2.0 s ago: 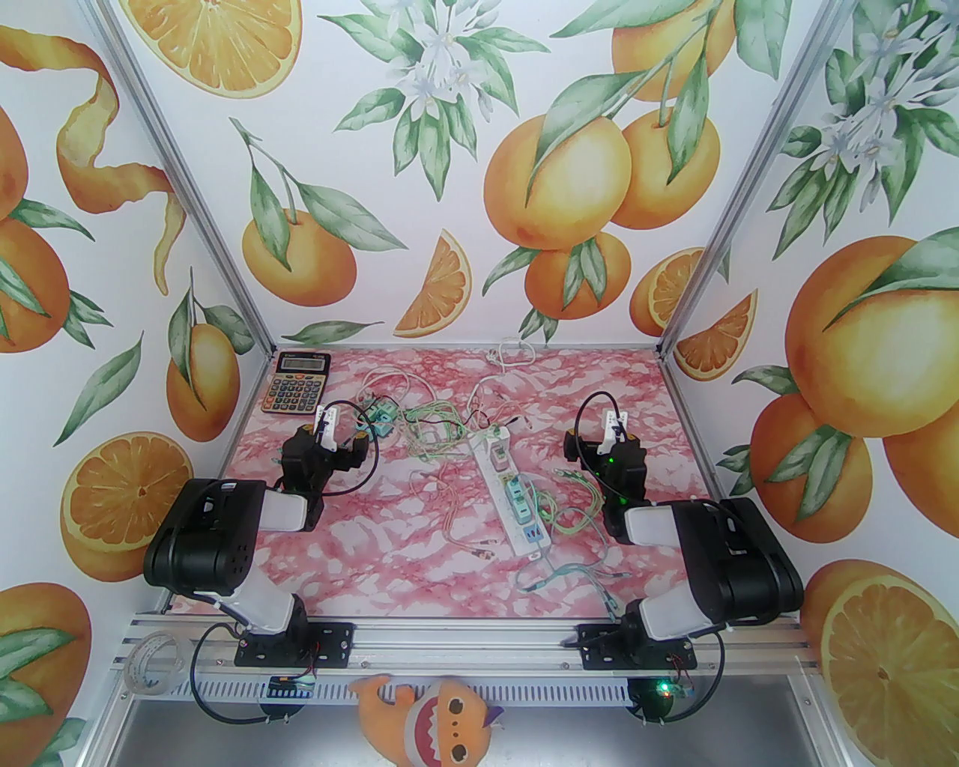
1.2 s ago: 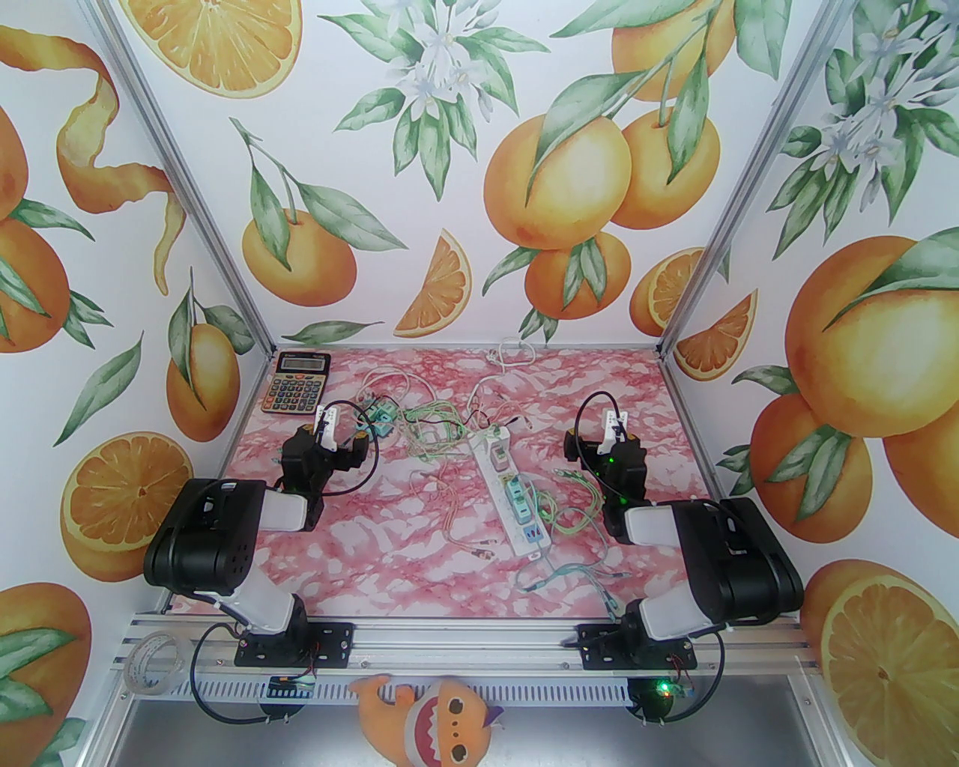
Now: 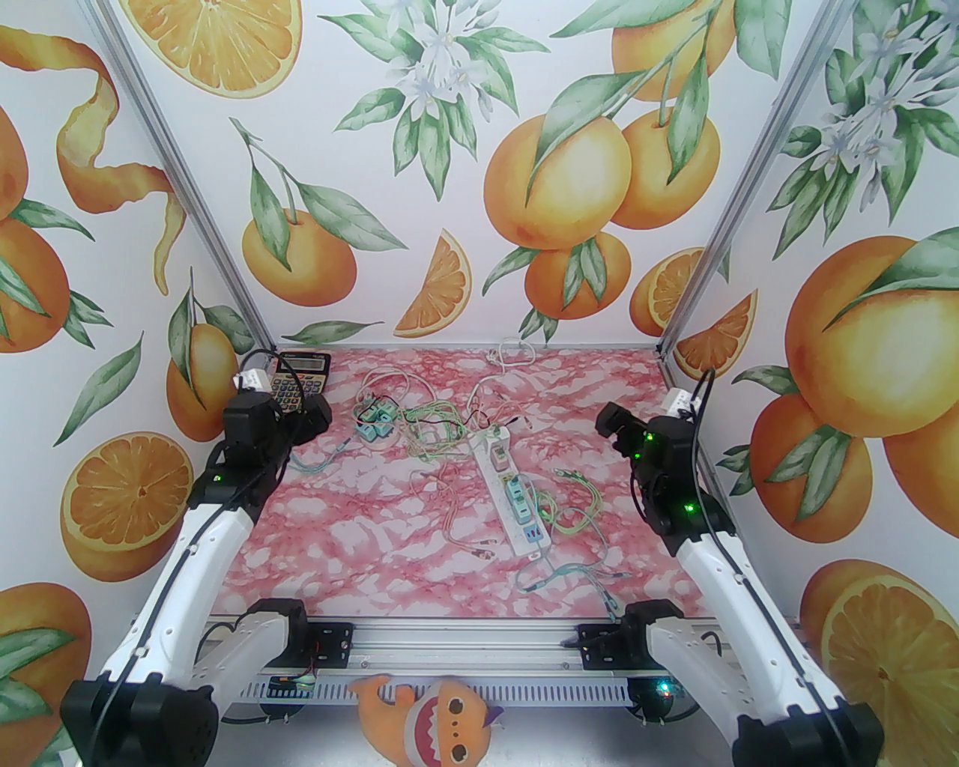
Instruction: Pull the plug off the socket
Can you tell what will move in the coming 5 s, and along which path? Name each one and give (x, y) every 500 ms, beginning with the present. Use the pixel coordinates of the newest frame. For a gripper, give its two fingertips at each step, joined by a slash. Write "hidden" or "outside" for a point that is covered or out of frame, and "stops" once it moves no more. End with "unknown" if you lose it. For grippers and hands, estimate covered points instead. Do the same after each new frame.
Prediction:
left gripper: (258, 413)/(277, 413) (318, 436)/(338, 439) (363, 448)/(384, 455) (368, 450)/(388, 459) (397, 451)/(416, 463) (433, 453)/(447, 466) (460, 457)/(468, 468) (482, 460)/(486, 469) stops
right gripper: (653, 439)/(674, 442) (595, 470)/(618, 466) (535, 509)/(550, 493) (528, 507)/(542, 488) (520, 510)/(533, 491) (517, 514)/(529, 495) (518, 514)/(528, 497) (519, 513)/(528, 498) (521, 509)/(530, 494) (524, 506)/(533, 491) (536, 502)/(546, 489)

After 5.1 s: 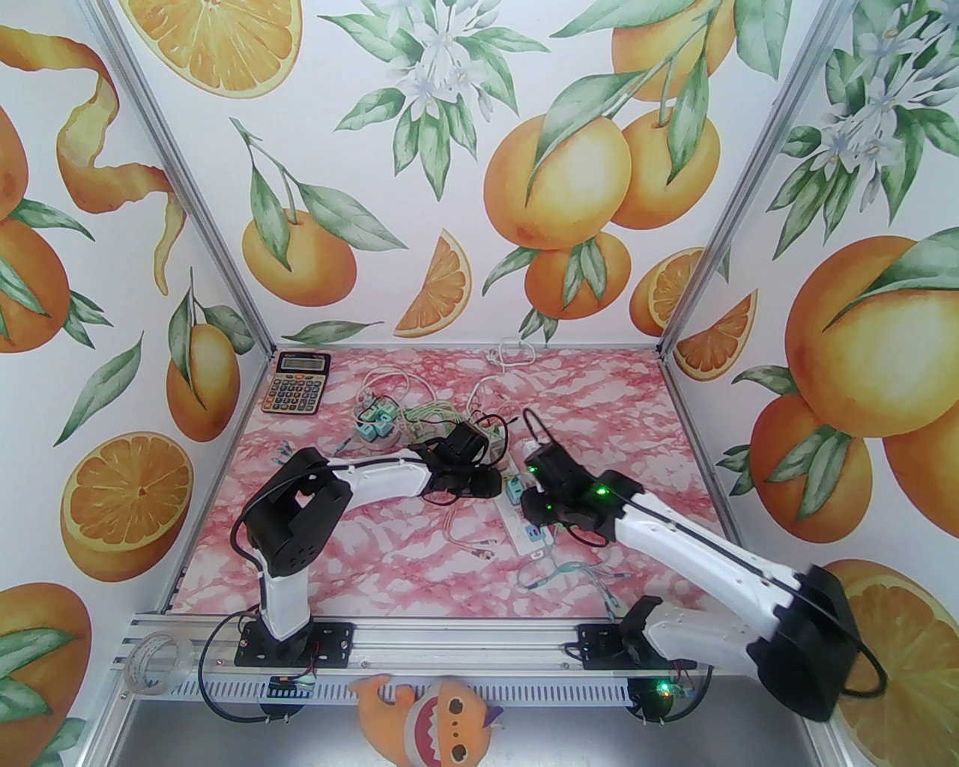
left gripper: (485, 461)/(490, 469) (479, 462)/(483, 470) (475, 466)/(479, 473) (473, 465)/(478, 472) (465, 459)/(470, 467) (457, 454)/(462, 462) (454, 453)/(458, 460) (457, 457)/(461, 464) (463, 463)/(469, 470) (475, 466)/(485, 478) (465, 467)/(475, 479)
right gripper: (539, 502)/(550, 488) (565, 497)/(577, 485) (556, 502)/(568, 490) (551, 501)/(564, 489) (551, 505)/(565, 493) (551, 509)/(566, 498) (558, 510)/(575, 499) (574, 509)/(596, 495) (581, 502)/(604, 488) (566, 497)/(587, 482) (563, 482)/(584, 468)

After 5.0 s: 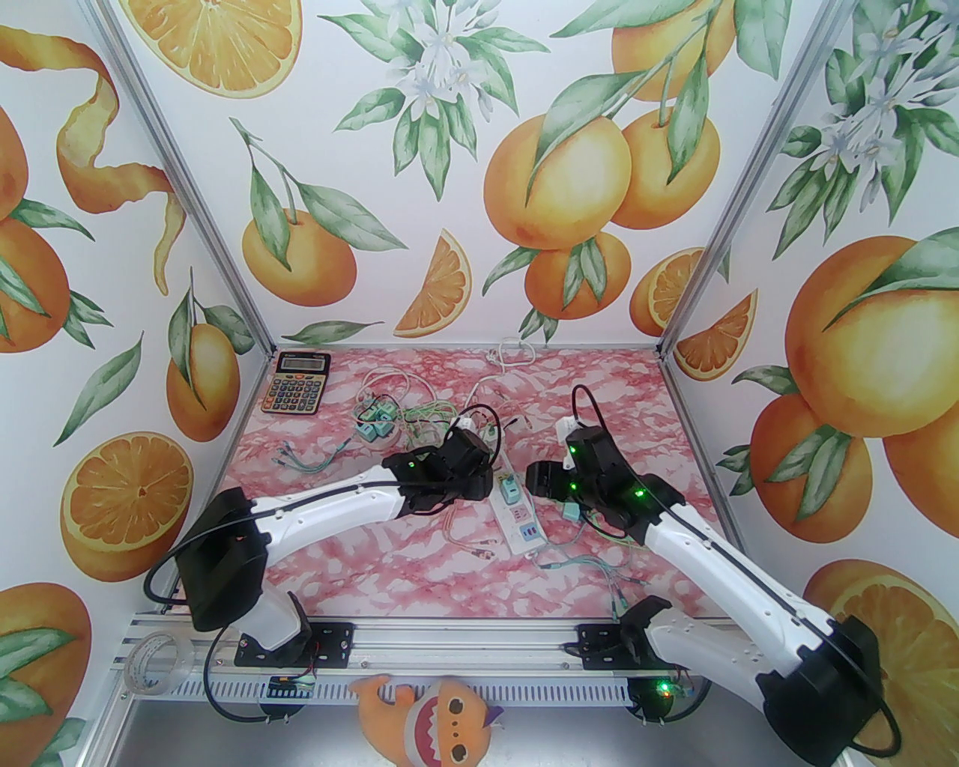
left gripper: (465, 467)/(475, 479) (467, 470)/(476, 480) (469, 472)/(476, 481) (474, 471)/(480, 478) (480, 467)/(485, 474) (484, 464)/(488, 472) (483, 464)/(488, 472) (483, 464)/(487, 472) (477, 461)/(483, 469) (461, 454)/(470, 465) (446, 449)/(459, 464)
right gripper: (563, 482)/(584, 467) (540, 488)/(557, 472) (516, 494)/(529, 476) (507, 495)/(519, 478) (509, 493)/(520, 479) (515, 488)/(526, 476) (528, 479)/(539, 468) (541, 471)/(553, 460) (570, 458)/(584, 450) (606, 448)/(621, 443) (607, 453)/(623, 451)

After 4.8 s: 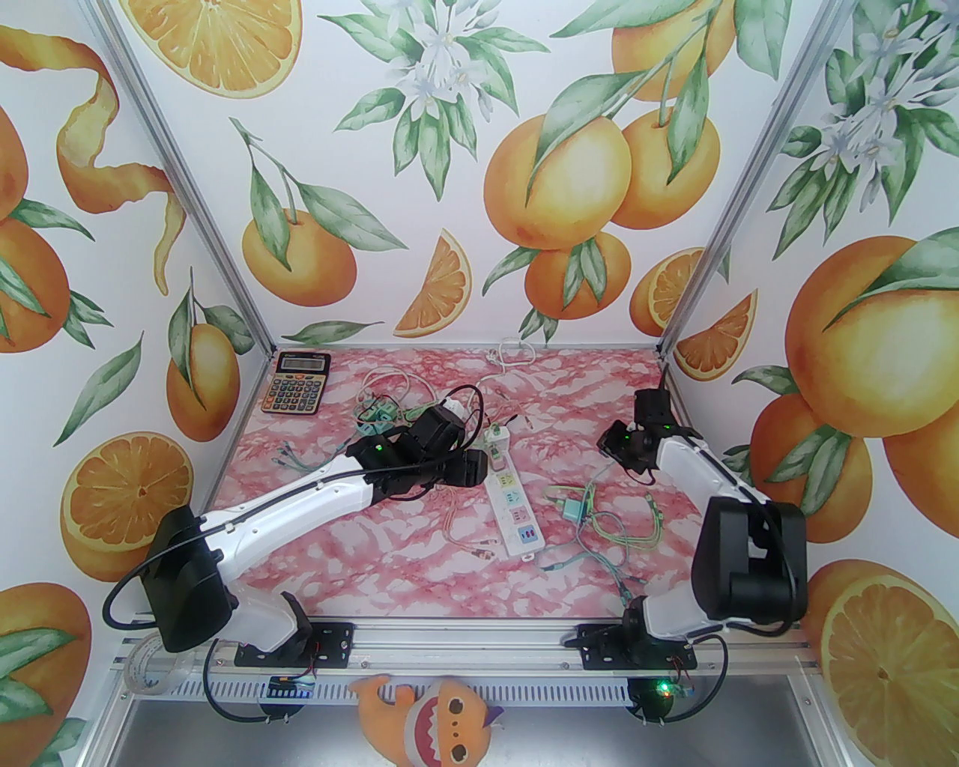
white power strip: (506, 493) (506, 493) (506, 493) (506, 493) (505, 494) (504, 496) (494, 496) stops
left gripper: (448, 449)/(460, 463) (444, 449)/(457, 466) (451, 446)/(465, 464) (473, 441)/(485, 461) (488, 442)/(500, 462) (493, 447)/(503, 465) (492, 450)/(500, 466) (491, 451)/(499, 466) (488, 449)/(496, 464) (484, 447)/(492, 462) (479, 443)/(486, 458)
right gripper: (610, 452)/(623, 446) (604, 454)/(623, 457) (624, 452)/(645, 457) (618, 463)/(639, 462) (598, 474)/(618, 467) (582, 479)/(600, 470) (562, 476)/(573, 468) (524, 477)/(530, 471) (510, 476)/(514, 470) stops

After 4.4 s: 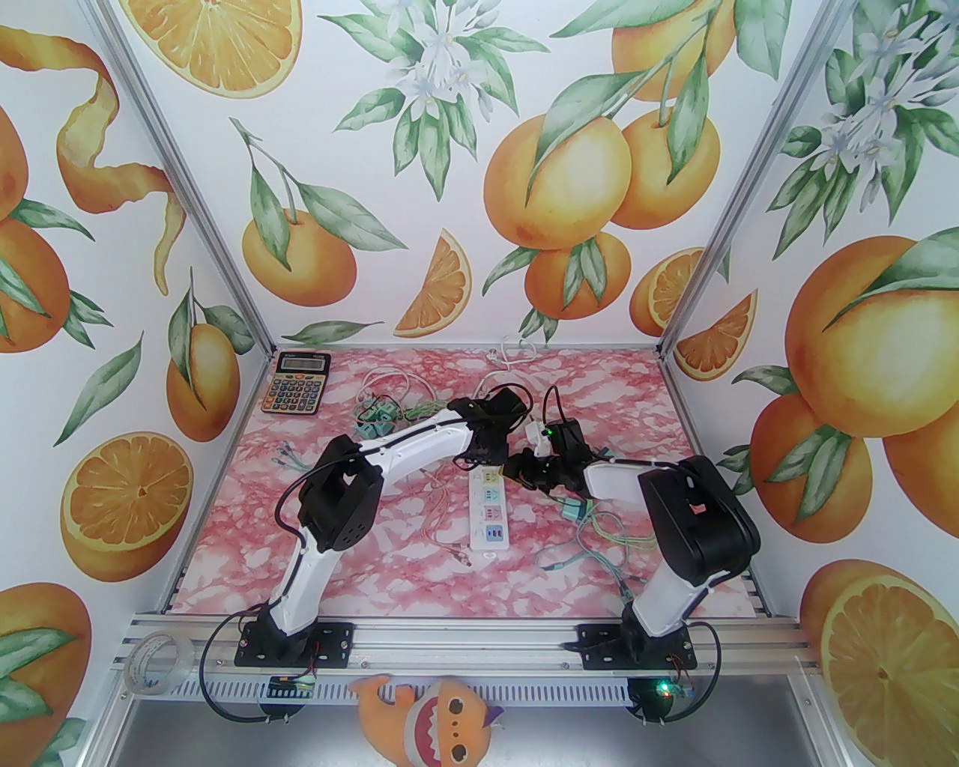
left gripper: (485, 448)/(493, 463) (480, 444)/(488, 459) (475, 440)/(482, 455) (469, 436)/(477, 451) (430, 473)/(435, 488) (411, 502)/(414, 519) (410, 507)/(414, 530) (408, 485)/(414, 507) (405, 459)/(413, 476) (402, 432)/(412, 445) (407, 429)/(416, 440)
right gripper: (503, 473)/(508, 467) (503, 473)/(508, 467) (503, 473)/(508, 467) (503, 473)/(508, 467) (525, 458)/(530, 452) (544, 461)/(552, 454) (551, 465)/(562, 455) (534, 454)/(548, 442) (513, 439)/(528, 426) (491, 424)/(508, 409) (486, 428)/(502, 414)

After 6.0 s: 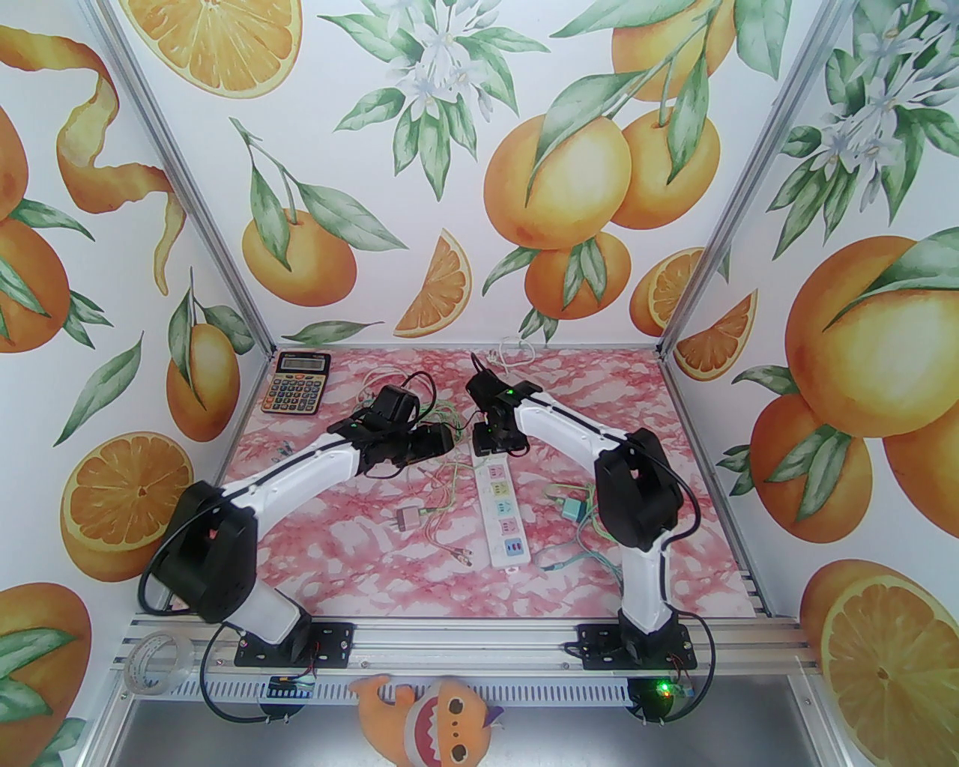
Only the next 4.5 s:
left gripper: (421, 436)/(427, 443) (448, 441)/(452, 448) (471, 446)/(474, 452) (481, 448)/(484, 454) (482, 448)/(485, 454) (477, 443)/(481, 449) (452, 416)/(456, 422) (417, 402)/(422, 407) (372, 411)/(378, 415) (347, 415)/(353, 419)
right gripper: (484, 446)/(499, 434) (489, 451)/(503, 439) (493, 454)/(506, 443) (492, 454)/(506, 443) (495, 449)/(509, 438) (522, 433)/(536, 423) (548, 435)/(562, 426) (565, 435)/(580, 428) (566, 438)/(581, 432) (565, 449)/(583, 441)

